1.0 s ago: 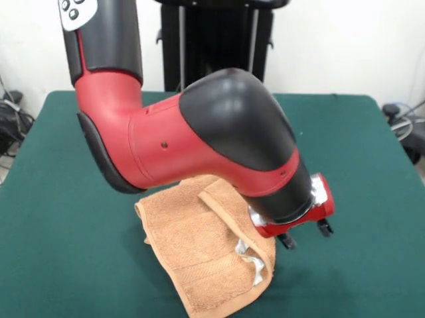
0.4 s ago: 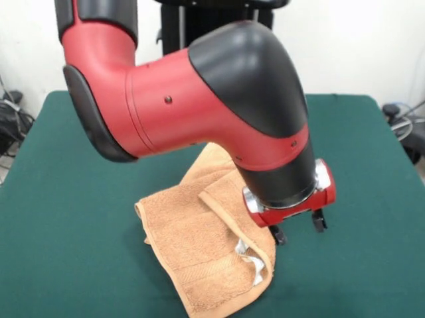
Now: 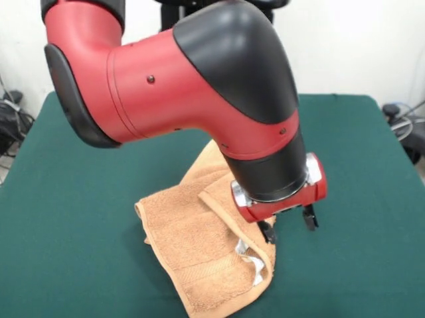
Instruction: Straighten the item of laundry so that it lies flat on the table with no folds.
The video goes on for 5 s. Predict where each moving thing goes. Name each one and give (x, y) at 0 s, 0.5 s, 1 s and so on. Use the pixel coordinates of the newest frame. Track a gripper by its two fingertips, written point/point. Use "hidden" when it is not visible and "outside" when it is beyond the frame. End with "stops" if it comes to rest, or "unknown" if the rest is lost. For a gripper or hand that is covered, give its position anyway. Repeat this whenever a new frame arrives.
gripper: (312, 231)/(283, 242) (293, 239)/(263, 249) (270, 239)/(241, 248) (277, 225)/(249, 234) (283, 221)/(256, 231) (277, 218)/(250, 228) (271, 217)/(245, 227) (269, 213)/(243, 223) (250, 202)/(223, 212) (238, 202)/(213, 212) (250, 201)/(226, 211)

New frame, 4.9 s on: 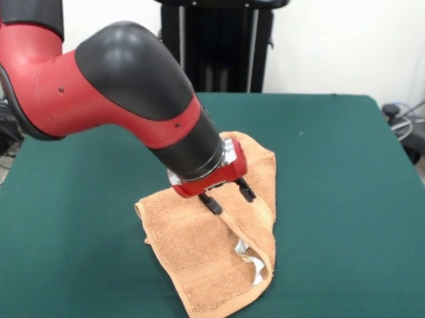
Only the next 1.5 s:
gripper: (247, 202)/(223, 212) (265, 195)/(242, 207) (267, 192)/(244, 204) (261, 195)/(238, 207)

